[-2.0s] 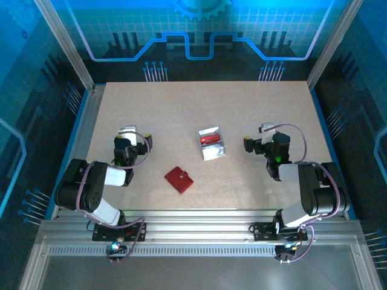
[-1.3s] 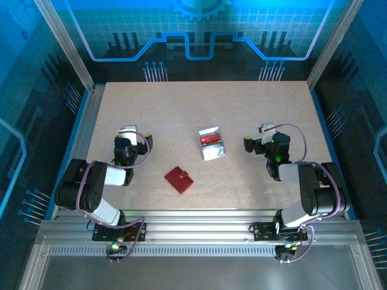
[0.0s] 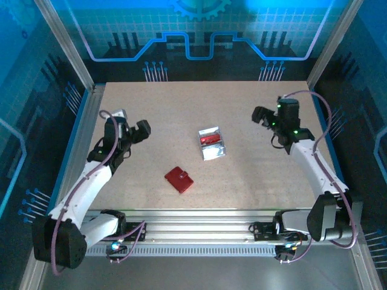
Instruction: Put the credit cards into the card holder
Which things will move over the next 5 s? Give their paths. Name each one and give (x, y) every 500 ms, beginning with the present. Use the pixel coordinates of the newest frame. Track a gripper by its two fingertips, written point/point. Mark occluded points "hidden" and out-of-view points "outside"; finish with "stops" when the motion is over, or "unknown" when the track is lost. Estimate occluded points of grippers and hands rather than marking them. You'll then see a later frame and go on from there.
red card holder wallet: (179, 180) (179, 180) (179, 180) (179, 180) (180, 180) (184, 180) (193, 180) (196, 178) stops
robot's left gripper: (125, 132)/(144, 124) (160, 173)/(165, 168) (164, 178)/(167, 175) (164, 182)/(167, 179) (165, 180)/(169, 178) (165, 179)/(168, 177) (173, 174)/(175, 173) (181, 164)/(181, 164) (189, 172)/(189, 172) stops
robot's right gripper: (258, 112)/(279, 120) (215, 145)/(225, 142) (189, 171)/(195, 167) (179, 177)/(186, 171) (178, 179)/(185, 173) (182, 175)/(182, 174) (195, 176)/(195, 175) (200, 175)/(200, 175) (200, 173)/(200, 173) (209, 172)/(210, 172) (209, 164)/(215, 164)

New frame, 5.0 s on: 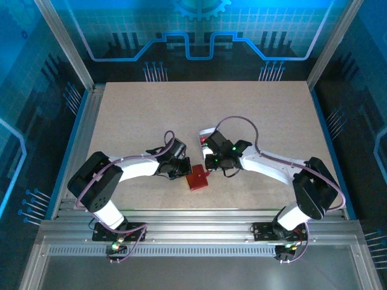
red card holder wallet: (197, 177) (197, 177) (197, 177) (197, 177) (196, 177) (196, 177) (202, 176) (210, 174) (211, 174) (209, 176) (209, 177)
robot's left gripper: (189, 173)/(189, 172) (189, 172)/(189, 172) (189, 172)/(189, 172) (189, 173)/(189, 173) (189, 173)/(189, 173) (189, 172)/(190, 172) (189, 173)/(189, 172) (184, 171)/(184, 171) (172, 172)/(173, 172) (170, 174)/(171, 173) (187, 169)/(187, 169)
robot's right gripper: (210, 165)/(215, 164) (196, 169)/(200, 169) (200, 172)/(206, 171) (201, 172)/(205, 172) (202, 171)/(204, 171) (195, 169)/(197, 169) (197, 172)/(198, 172) (213, 168)/(214, 167) (198, 172)/(202, 170) (193, 178)/(202, 176) (197, 175)/(199, 175)

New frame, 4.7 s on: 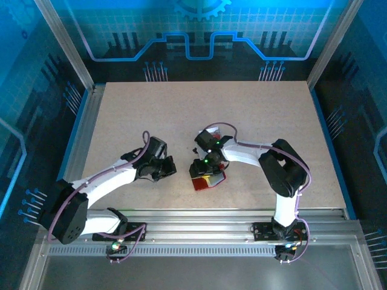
robot's left gripper: (174, 171)/(174, 171) (193, 170)/(193, 170) (194, 175)/(194, 175) (194, 175)/(194, 175) (194, 175)/(194, 175) (194, 175)/(194, 175) (194, 175)/(194, 175) (194, 175)/(194, 175) (194, 175)/(194, 175) (190, 175)/(190, 175) (182, 168)/(183, 168)
robot's right gripper: (193, 177)/(202, 176) (198, 175)/(198, 175) (203, 172)/(207, 172) (213, 167)/(218, 166) (213, 170)/(219, 167) (214, 169)/(214, 169) (207, 170)/(208, 169) (199, 174)/(206, 173) (200, 182)/(209, 182) (193, 177)/(201, 176) (194, 176)/(201, 175)

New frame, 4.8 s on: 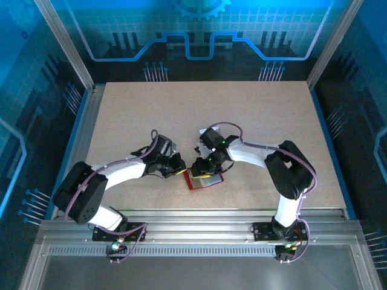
clear plastic box of cards: (212, 143) (212, 143) (212, 143) (212, 143) (208, 143) (197, 145) stops
white credit card: (209, 131) (209, 131) (209, 131) (209, 131) (207, 132) (199, 134) (200, 135) (200, 135) stops
robot's left gripper: (185, 169)/(185, 168) (190, 168)/(191, 168) (188, 176)/(189, 176) (188, 175)/(188, 175) (186, 173)/(187, 173) (180, 160)/(181, 159) (181, 157)/(182, 157) (184, 157)/(184, 157) (184, 157)/(184, 157) (183, 155)/(183, 155) (184, 148)/(184, 148)
robot's right gripper: (194, 176)/(201, 176) (202, 164)/(206, 163) (213, 148)/(220, 145) (217, 140)/(227, 137) (211, 145)/(221, 145) (196, 153)/(205, 153) (203, 131)/(211, 129) (201, 137)/(209, 132) (200, 134)/(207, 129) (200, 133)/(204, 130) (202, 131)/(205, 129)

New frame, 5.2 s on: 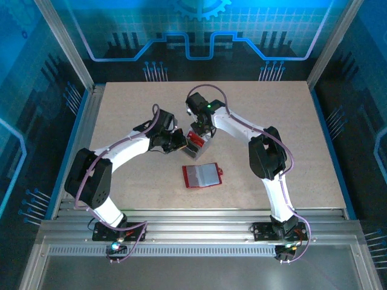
robot's left gripper: (185, 144)/(185, 144) (187, 141)/(187, 141) (191, 138)/(191, 138) (190, 143)/(190, 143) stops

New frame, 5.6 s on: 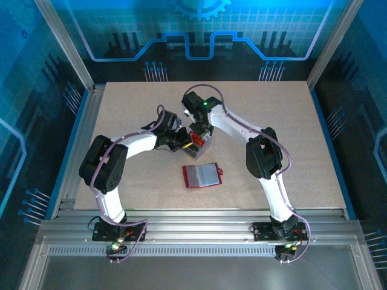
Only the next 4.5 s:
white credit card: (202, 134) (202, 133) (202, 133) (202, 132) (202, 133) (204, 151) (206, 166) stops
robot's left gripper: (191, 143)/(191, 143) (191, 143)/(191, 143) (190, 143)/(190, 143) (190, 141)/(190, 141) (193, 155)/(193, 154) (193, 171)/(193, 171) (189, 178)/(189, 178) stops
robot's right gripper: (203, 130)/(205, 129) (202, 130)/(202, 130) (203, 128)/(203, 128) (202, 128)/(202, 128) (207, 129)/(207, 128) (211, 149)/(212, 149) (206, 164)/(206, 164) stops

